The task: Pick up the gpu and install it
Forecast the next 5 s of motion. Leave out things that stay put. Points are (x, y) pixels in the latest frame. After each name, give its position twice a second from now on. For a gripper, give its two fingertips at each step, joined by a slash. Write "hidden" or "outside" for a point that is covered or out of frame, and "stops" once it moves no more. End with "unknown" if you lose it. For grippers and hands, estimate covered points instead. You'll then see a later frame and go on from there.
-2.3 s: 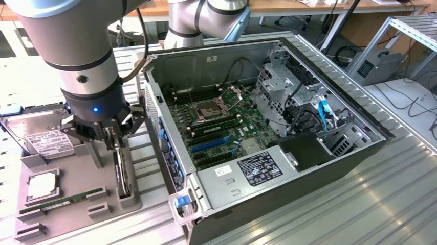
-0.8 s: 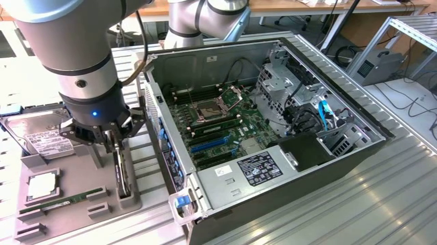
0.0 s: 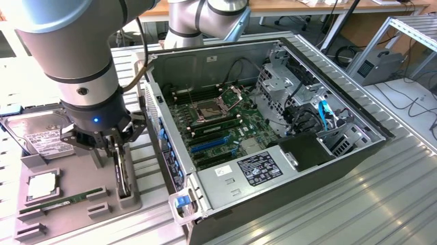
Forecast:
gripper: (123, 150)/(112, 152) (123, 150)/(112, 153) (123, 150)/(112, 153) (128, 149)/(107, 153) (130, 154)/(108, 159) stops

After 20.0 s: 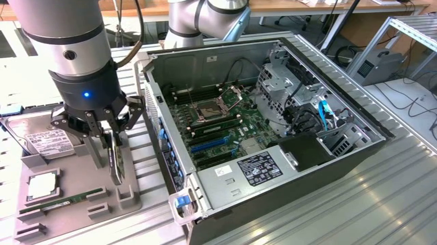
graphics card: (115, 154) (114, 153) (114, 152) (113, 151) (113, 150) (113, 149) (113, 148) (112, 146) (111, 143) (111, 140) (110, 138)
gripper: (119, 142)/(109, 144) (119, 141)/(109, 143) (118, 140)/(108, 142) (118, 139)/(108, 141) (118, 138)/(108, 140) (117, 137)/(107, 139) (117, 136)/(107, 138) (117, 135)/(106, 137) (116, 132)/(106, 134) (115, 129)/(104, 131) (114, 126)/(103, 128)

